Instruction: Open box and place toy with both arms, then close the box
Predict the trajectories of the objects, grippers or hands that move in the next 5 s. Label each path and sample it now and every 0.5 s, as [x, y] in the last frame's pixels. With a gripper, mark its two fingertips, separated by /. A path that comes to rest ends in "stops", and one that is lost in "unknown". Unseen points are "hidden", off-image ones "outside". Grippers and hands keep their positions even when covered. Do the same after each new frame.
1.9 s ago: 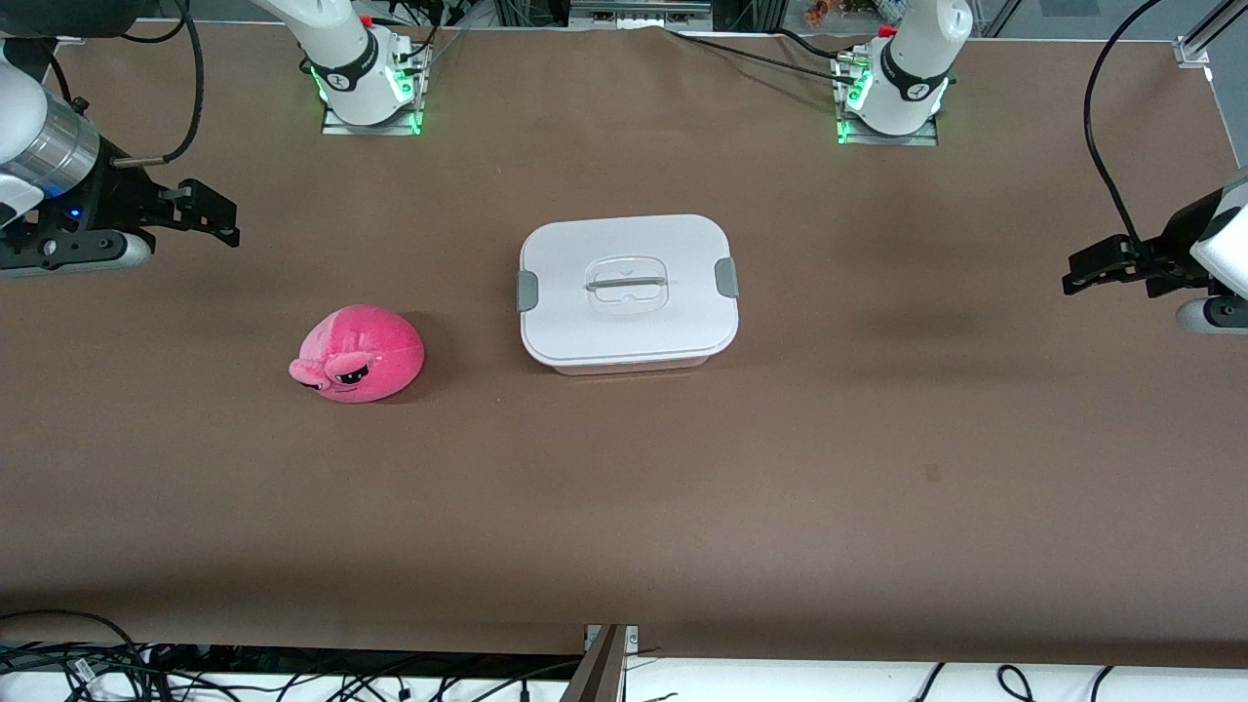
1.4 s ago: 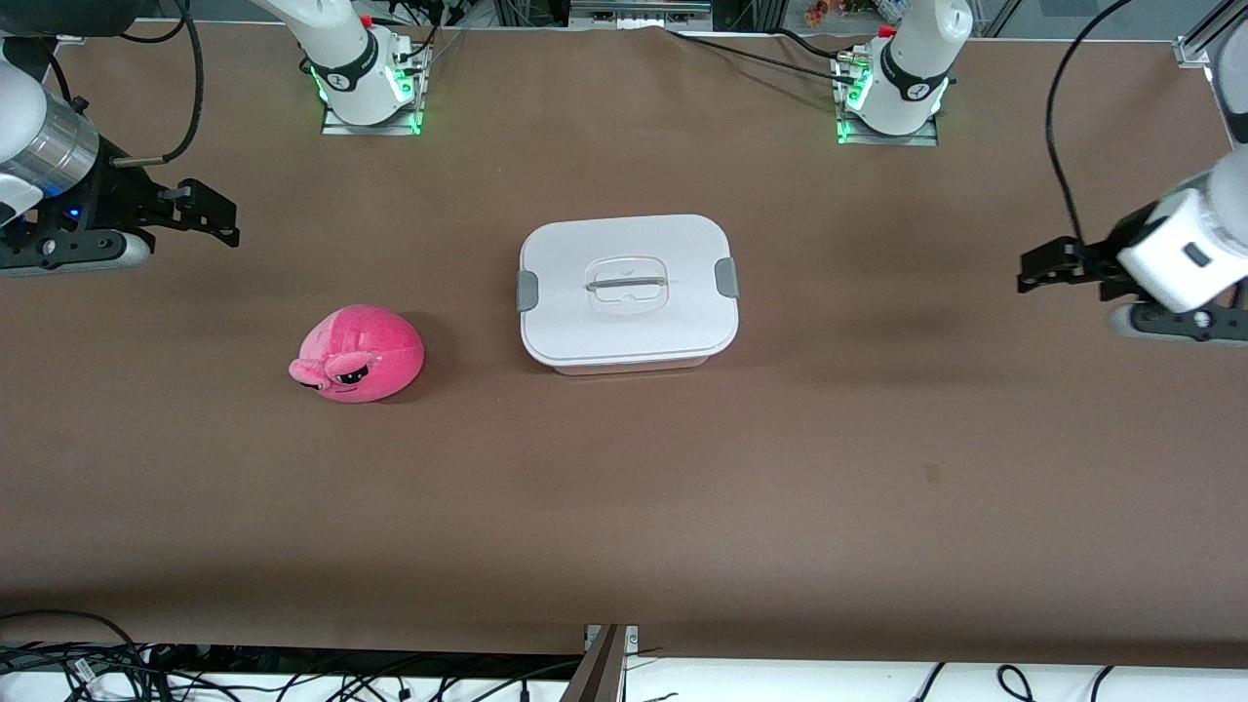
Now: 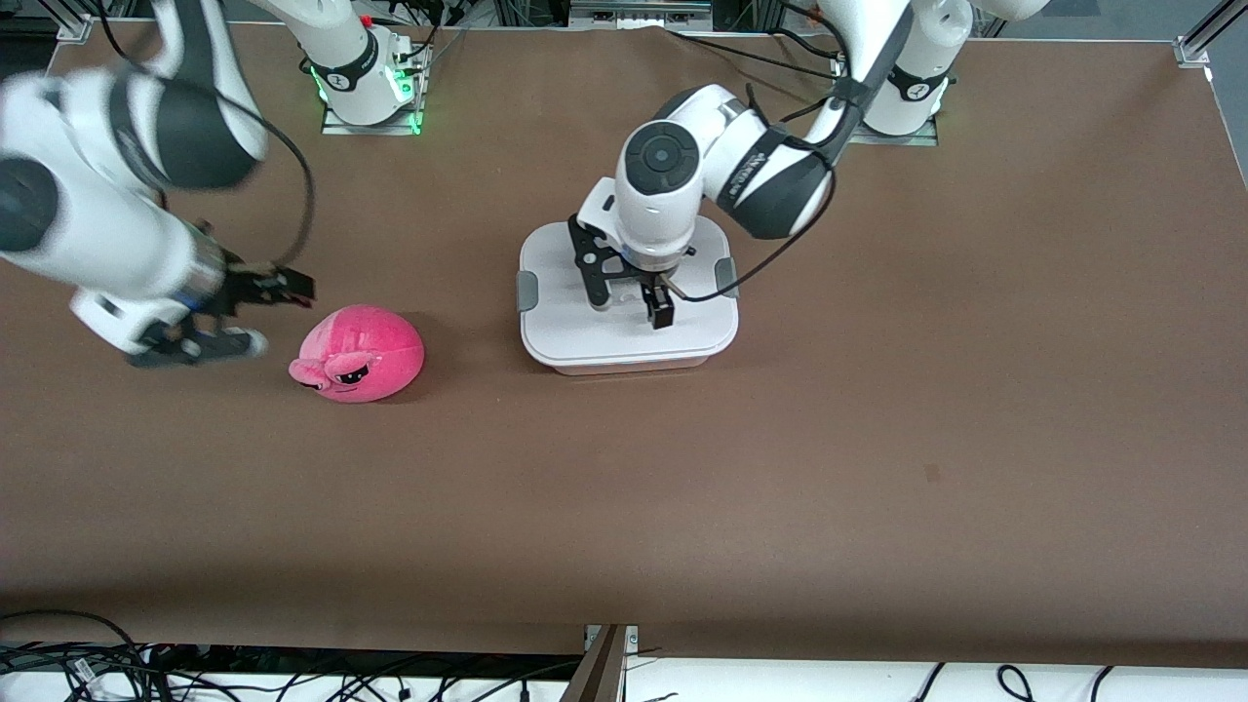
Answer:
white box lid with handle: [628, 289] [628, 289] [627, 288] [629, 286] [723, 318] [841, 340] [935, 341] [949, 337] [943, 335] [939, 335] [873, 321]
pink plush toy: [359, 353] [359, 353] [360, 353] [360, 355] [396, 340] [481, 307] [574, 275] [587, 300] [613, 312] [637, 314] [647, 316]
robot's left gripper: [638, 262]/[655, 315] [619, 251]/[630, 303] [623, 274]/[626, 290] [622, 274]/[622, 278] [701, 289]/[702, 293] [909, 338]/[912, 342] [950, 335]/[952, 339] [966, 332]/[968, 336] [961, 331]/[964, 336] [956, 330]/[958, 335] [949, 328]/[951, 333]
robot's right gripper: [233, 307]/[302, 300] [308, 349]/[366, 341] [319, 344]/[369, 338] [339, 343]/[348, 341] [356, 333]/[360, 330] [469, 285]/[472, 280] [567, 249]/[568, 245] [584, 280]/[585, 276] [610, 312]/[612, 300] [641, 323]/[660, 281] [498, 330]/[554, 289]

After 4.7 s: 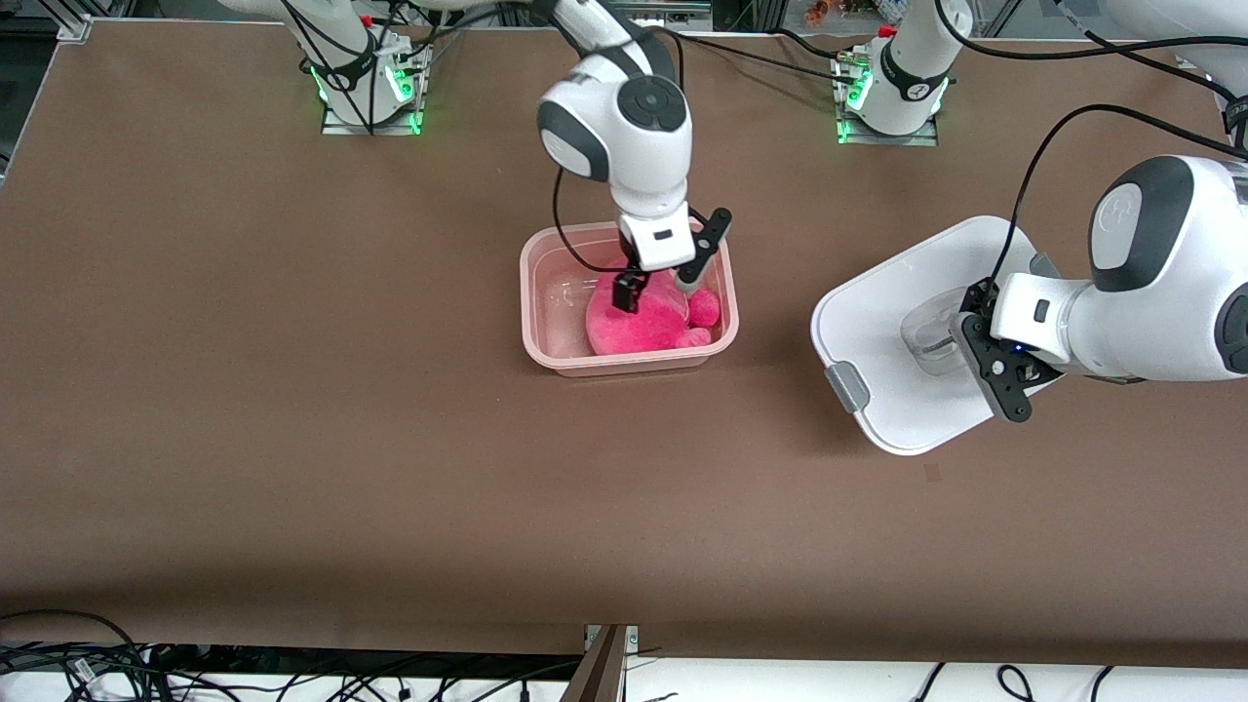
white box lid with handle: [938, 335] [815, 309] [693, 282] [626, 274] [623, 279] [627, 282] stops
robot's left gripper: [958, 331]/[960, 335] [879, 313]/[881, 318] [678, 266]/[678, 270] [617, 260]/[617, 264] [621, 270]/[621, 274] [623, 273]/[624, 277] [623, 274]/[624, 278] [623, 284]/[624, 288] [623, 284]/[624, 289] [628, 282]/[641, 320] [716, 337]/[752, 391]
robot's right gripper: [628, 310]/[657, 267] [355, 312]/[429, 277] [151, 212]/[233, 189] [150, 212]/[232, 194] [145, 225]/[228, 210] [124, 228]/[207, 216] stops

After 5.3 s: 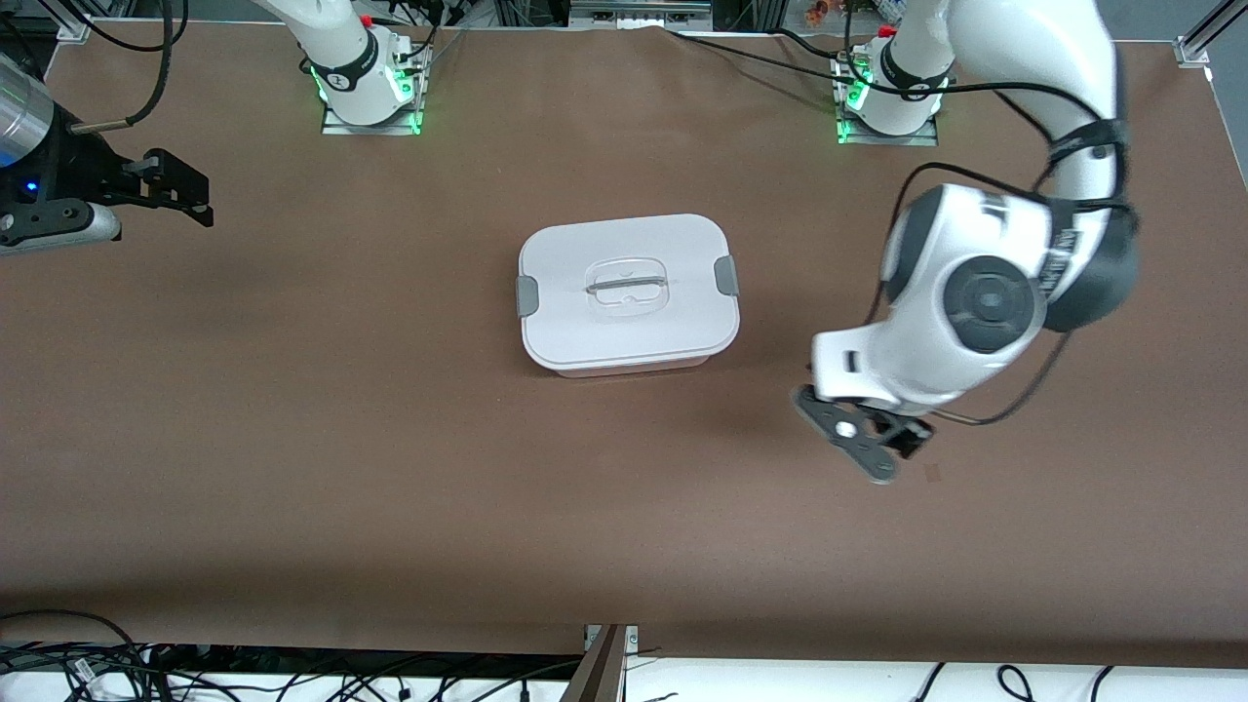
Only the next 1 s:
robot's left gripper: [824, 390]/[877, 439] [1012, 390]/[1091, 423] [1088, 281]/[1170, 291]

